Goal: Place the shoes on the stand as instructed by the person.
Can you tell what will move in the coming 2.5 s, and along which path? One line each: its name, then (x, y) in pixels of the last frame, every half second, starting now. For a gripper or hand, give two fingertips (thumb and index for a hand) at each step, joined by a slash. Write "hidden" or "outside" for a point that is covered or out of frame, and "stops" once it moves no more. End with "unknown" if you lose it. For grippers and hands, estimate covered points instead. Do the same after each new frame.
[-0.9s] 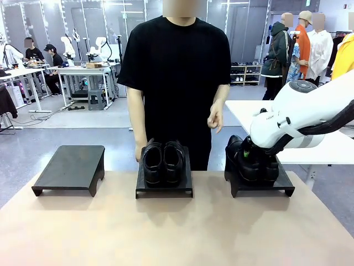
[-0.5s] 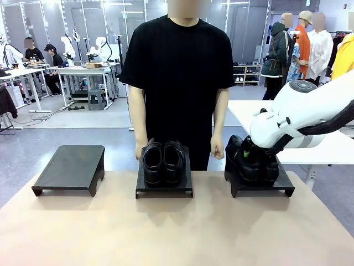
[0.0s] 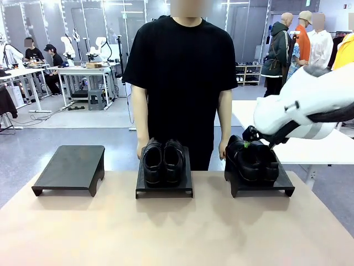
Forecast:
human hand on the left: (145, 157)/(141, 160) (148, 155)/(144, 157) (141, 160)/(139, 162) (133, 167)/(135, 165) (124, 168)/(127, 167) (122, 170)/(124, 168)
human hand on the right: (221, 158)/(223, 159) (214, 160)/(217, 165) (209, 161)/(212, 165) (192, 161)/(195, 167) (191, 165)/(192, 169) (190, 166)/(191, 170)
robot's right gripper: (269, 147)/(247, 145) (298, 159)/(277, 146) outside/(353, 177) outside stops

